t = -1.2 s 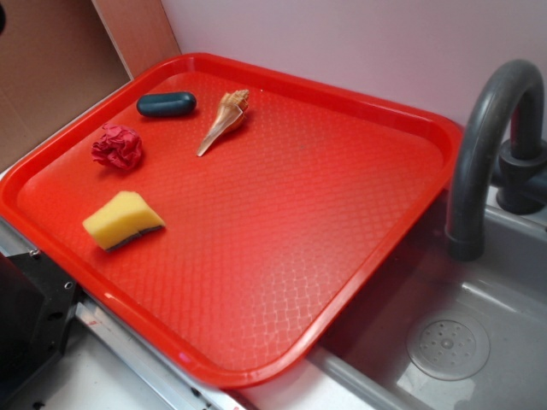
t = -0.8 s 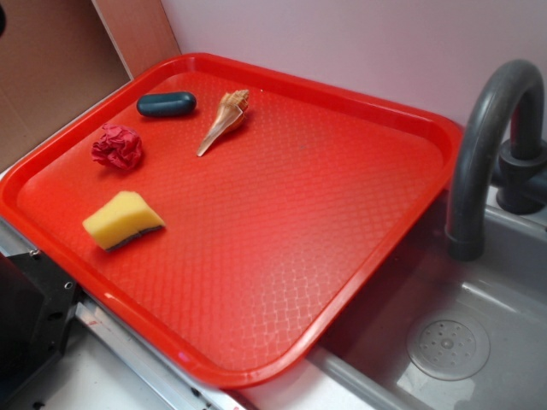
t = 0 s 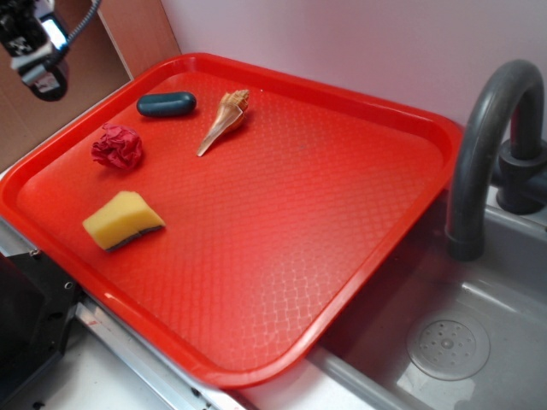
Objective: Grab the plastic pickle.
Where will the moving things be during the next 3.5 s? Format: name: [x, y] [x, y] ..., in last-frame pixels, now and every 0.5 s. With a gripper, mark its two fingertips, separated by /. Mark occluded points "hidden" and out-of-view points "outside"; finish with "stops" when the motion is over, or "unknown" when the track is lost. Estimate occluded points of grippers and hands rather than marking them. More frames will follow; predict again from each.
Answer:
dark green plastic pickle: [167, 104] [167, 104] [167, 104] [167, 104] [168, 104] [168, 105] [121, 84] [36, 38]
robot's right gripper: [67, 46]/[72, 83] [114, 53]/[116, 94] [144, 56]/[147, 92] [163, 77]/[163, 110] [170, 94]/[168, 126] [171, 108]/[168, 129] [128, 88]/[134, 110] [24, 12]/[53, 26]

